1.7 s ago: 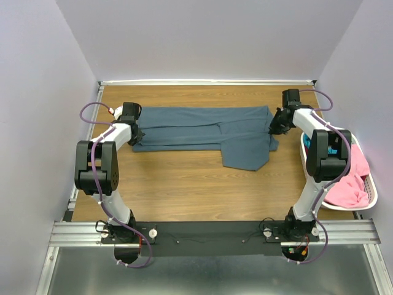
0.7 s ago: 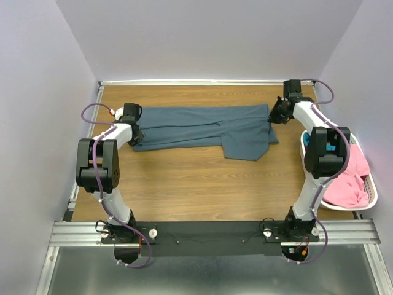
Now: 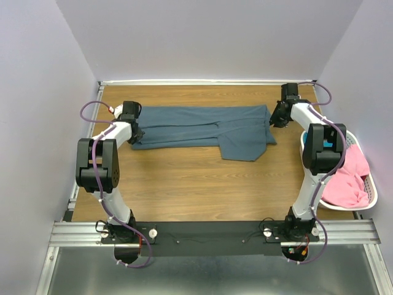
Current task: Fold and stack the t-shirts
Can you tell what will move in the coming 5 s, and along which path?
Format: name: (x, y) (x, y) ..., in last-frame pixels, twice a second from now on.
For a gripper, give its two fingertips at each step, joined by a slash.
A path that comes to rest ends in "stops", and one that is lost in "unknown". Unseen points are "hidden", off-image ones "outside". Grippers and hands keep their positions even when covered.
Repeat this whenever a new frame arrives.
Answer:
robot's left gripper: (134, 140)/(136, 139) (119, 128)/(134, 118) (119, 150)/(135, 141) (119, 148)/(134, 140) (119, 149)/(135, 141) (121, 149)/(136, 141) (133, 147)/(145, 139) (138, 146)/(148, 135) (140, 138)/(148, 128) (142, 126)/(145, 122) (136, 132)/(143, 124)
robot's right gripper: (271, 125)/(274, 126) (262, 131)/(271, 134) (254, 154)/(261, 158) (254, 146)/(254, 146) (246, 110)/(246, 110) (245, 103)/(245, 103) (246, 103)/(246, 103) (247, 104)/(247, 104) (248, 106)/(248, 106) (249, 104)/(249, 104) (248, 100)/(252, 103)

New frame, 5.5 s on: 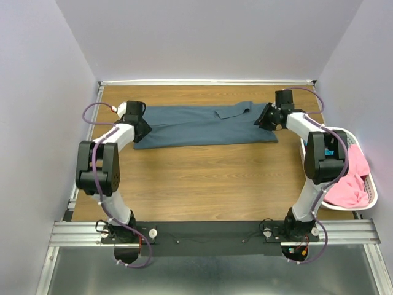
blue-gray t-shirt: (206, 125) (204, 131) (201, 143) stops
robot's left gripper: (140, 137)/(147, 131) (140, 143)/(147, 138) (128, 169)/(138, 159) (131, 151)/(147, 141) (187, 129)/(203, 124) (210, 132)/(220, 128) (211, 135)/(220, 131) (214, 134)/(220, 131) (216, 132)/(216, 132) (216, 129)/(216, 129) (215, 140)/(215, 140)
robot's right gripper: (255, 124)/(259, 126) (270, 143)/(271, 144) (273, 151)/(275, 152) (253, 126)/(257, 128) (244, 117)/(247, 119) (243, 118)/(247, 120) (243, 124)/(247, 126) (241, 122)/(244, 124) (241, 126)/(241, 126) (249, 123)/(249, 123) (254, 134)/(254, 134)

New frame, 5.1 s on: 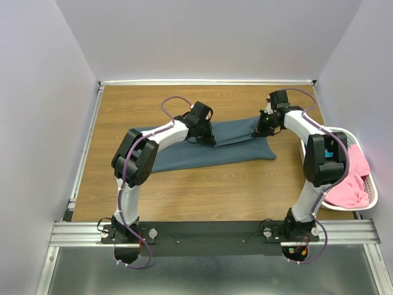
robot's left gripper: (215, 143)/(215, 143) (218, 150)/(218, 150) (208, 154)/(218, 151) (211, 142)/(220, 139) (213, 144)/(220, 141) (214, 142)/(218, 140) (213, 138)/(213, 138) (209, 138)/(209, 138) (201, 128)/(210, 124) (217, 142)/(221, 141) (209, 147)/(216, 146)
robot's right gripper: (254, 136)/(254, 136) (257, 142)/(257, 142) (257, 137)/(263, 139) (251, 129)/(256, 131) (252, 129)/(257, 131) (253, 127)/(257, 128) (254, 125)/(254, 125) (253, 124)/(253, 124) (255, 116)/(259, 118) (250, 134)/(253, 136) (257, 137)/(261, 138)

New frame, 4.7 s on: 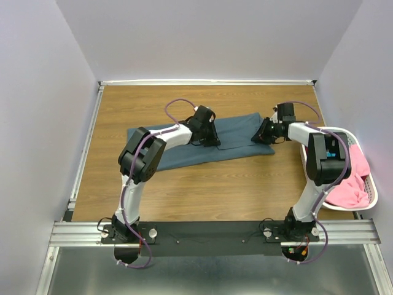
blue-gray t-shirt: (199, 144) (199, 144) (199, 144) (197, 139) (204, 144) (208, 144) (214, 140) (224, 136) stops
robot's left gripper: (216, 144)/(219, 143) (200, 139)/(210, 136) (154, 146)/(163, 141) (159, 151)/(167, 147) (174, 165)/(187, 162) (166, 161)/(177, 158) (166, 162)/(177, 160) (169, 167)/(181, 165) (178, 165)/(190, 165) (179, 167)/(189, 168) (182, 169)/(188, 170)
robot's right gripper: (252, 139)/(255, 141) (252, 134)/(257, 136) (240, 144)/(248, 148) (241, 116)/(249, 120) (240, 107)/(248, 111) (220, 128)/(225, 130) (238, 116)/(243, 118) (234, 126)/(241, 127) (232, 174)/(243, 175) (229, 185)/(240, 186) (229, 189)/(237, 190)

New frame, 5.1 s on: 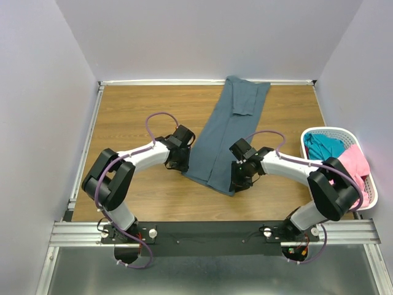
blue-gray t-shirt: (224, 136) (222, 141) (224, 133) (225, 126) (225, 124) (225, 123) (225, 123) (225, 123) (225, 123) (225, 123) (222, 128)
robot's left gripper: (183, 170)/(186, 170) (181, 182)/(181, 182) (189, 163)/(189, 163) (195, 130)/(195, 130) (198, 125)/(198, 125) (196, 129)/(196, 129) (196, 126)/(198, 126) (188, 125)/(198, 124) (199, 147)/(201, 147) (199, 148)/(202, 148) (197, 153)/(200, 153)
robot's right gripper: (230, 190)/(235, 190) (235, 196)/(235, 196) (235, 175)/(235, 175) (247, 144)/(247, 144) (249, 140)/(249, 140) (248, 138)/(248, 138) (248, 139)/(249, 139) (233, 133)/(243, 132) (219, 139)/(220, 139) (220, 140)/(220, 140) (236, 116)/(236, 116)

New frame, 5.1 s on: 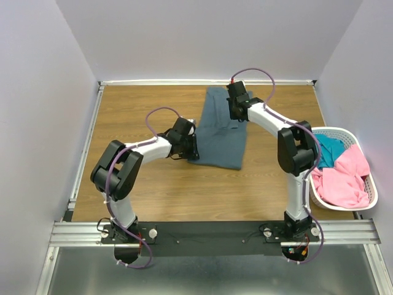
robot's left gripper: (196, 158)/(199, 158) (197, 149)/(202, 148) (202, 135)/(206, 135) (194, 139)/(200, 138) (203, 150)/(209, 150) (198, 164)/(201, 163) (196, 165)/(200, 165) (194, 167)/(199, 166) (200, 163)/(205, 162) (196, 170)/(201, 170) (188, 168)/(204, 167)
robot's right gripper: (236, 116)/(236, 116) (237, 137)/(237, 137) (240, 140)/(240, 140) (242, 134)/(242, 134) (241, 155)/(241, 155) (251, 168)/(251, 168) (238, 153)/(238, 153) (246, 162)/(246, 162) (231, 160)/(231, 160) (237, 167)/(237, 167) (243, 157)/(255, 160)

